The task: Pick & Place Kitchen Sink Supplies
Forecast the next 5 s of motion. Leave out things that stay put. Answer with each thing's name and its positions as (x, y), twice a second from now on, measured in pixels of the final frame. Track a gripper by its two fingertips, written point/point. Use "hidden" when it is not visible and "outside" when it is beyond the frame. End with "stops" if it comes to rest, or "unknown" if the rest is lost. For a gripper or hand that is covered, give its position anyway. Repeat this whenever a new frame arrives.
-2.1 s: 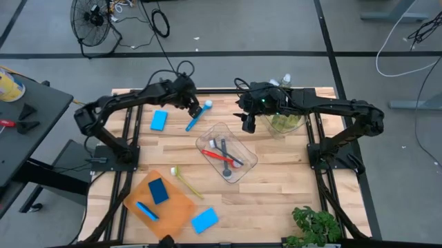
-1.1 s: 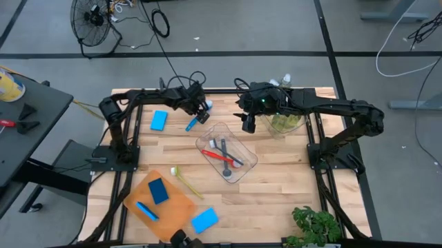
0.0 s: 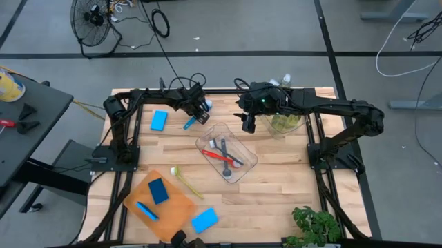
blue dish brush: (198, 115) (198, 115) (198, 111) (204, 111) (214, 117) (218, 132) (220, 140) (221, 146) (222, 149) stops
robot's left gripper: (200, 114)/(202, 116) (201, 116)/(202, 118) (200, 111)/(202, 112) (203, 108)/(205, 109) (215, 116)/(216, 119) (219, 132)/(218, 135) (222, 140)/(221, 143) (226, 146)/(224, 149) (225, 149)/(223, 153) (225, 145)/(222, 154) (215, 128)/(213, 137)
robot's right gripper: (234, 114)/(236, 103) (234, 114)/(236, 103) (234, 114)/(236, 103) (237, 115)/(239, 104) (254, 114)/(255, 109) (273, 114)/(273, 113) (276, 114)/(276, 113) (276, 114)/(276, 113) (276, 114)/(276, 113) (276, 113)/(276, 113) (272, 110)/(272, 109)

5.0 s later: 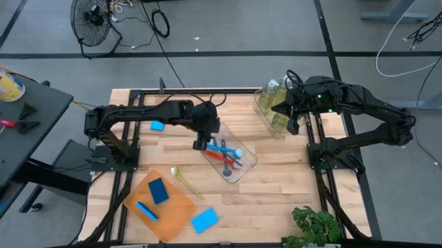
robot's left gripper: (215, 128)/(213, 137) (196, 119)/(197, 127) (180, 113)/(183, 119) (161, 114)/(168, 116) (152, 111)/(160, 112) (155, 117)/(162, 118) (158, 117)/(165, 119) (159, 120)/(166, 122) (160, 122)/(166, 124) (164, 124)/(165, 124) (166, 120)/(166, 120)
robot's right gripper: (272, 110)/(272, 109) (266, 111)/(266, 111) (262, 112)/(262, 112) (255, 112)/(255, 111) (252, 114)/(252, 114) (251, 113)/(251, 113) (250, 112)/(250, 112) (249, 112)/(249, 111) (250, 110)/(250, 109) stops

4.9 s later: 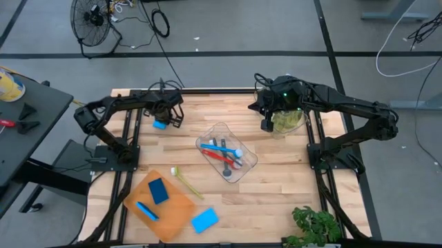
light blue sponge: (162, 119) (171, 111) (178, 114) (177, 129) (175, 151) (173, 172) (172, 189) (170, 201) (168, 211) (166, 217) (166, 217)
robot's left gripper: (166, 122)/(166, 122) (172, 114)/(172, 114) (179, 118)/(179, 118) (175, 136)/(175, 136) (169, 158)/(169, 158) (166, 178)/(166, 178) (165, 195)/(165, 195) (160, 208)/(160, 208) (159, 207)/(156, 212) (161, 204)/(153, 214) (169, 188)/(163, 196)

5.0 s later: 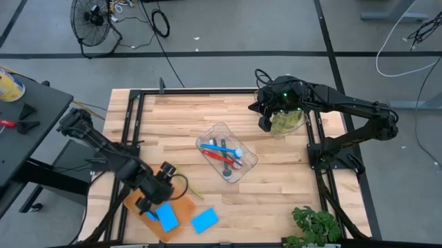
robot's left gripper: (169, 188)/(163, 196) (179, 174)/(173, 182) (182, 165)/(175, 172) (179, 161)/(171, 165) (177, 163)/(168, 166) (186, 164)/(178, 168) (194, 175)/(187, 180) (191, 179)/(184, 185) stops

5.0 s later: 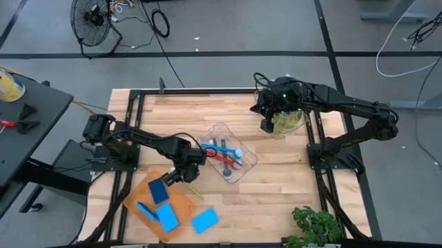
lime green dish brush: (186, 182) (186, 182) (186, 182) (186, 182) (187, 183) (195, 175) (203, 167) (211, 159) (217, 152) (223, 145) (227, 144)
robot's left gripper: (190, 177)/(183, 182) (191, 178)/(184, 183) (189, 178)/(182, 183) (187, 179)/(183, 181) (186, 180)/(184, 181) (185, 178)/(184, 179) (192, 172)/(191, 173) (206, 156)/(205, 157) (212, 140)/(211, 141) (215, 136)/(214, 137) (220, 140)/(219, 141)
robot's right gripper: (251, 110)/(251, 110) (251, 110)/(251, 110) (251, 110)/(251, 110) (251, 110)/(251, 109) (251, 109)/(251, 109) (251, 110)/(251, 109) (251, 116)/(251, 116) (269, 124)/(269, 124) (289, 123)/(289, 123) (300, 122)/(300, 122) (300, 121)/(300, 121)

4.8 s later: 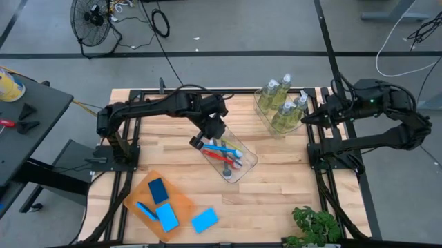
lime green dish brush: (227, 141) (227, 148) (229, 153) (231, 155) (232, 155) (232, 154) stops
robot's left gripper: (219, 137)/(218, 138) (221, 147)/(220, 148) (223, 151)/(222, 151) (226, 152)/(225, 152) (227, 153)/(226, 154) (227, 153)/(226, 154) (228, 152)/(225, 155) (229, 146)/(223, 152) (228, 144)/(223, 151) (220, 150)/(214, 157) (213, 163)/(206, 170)

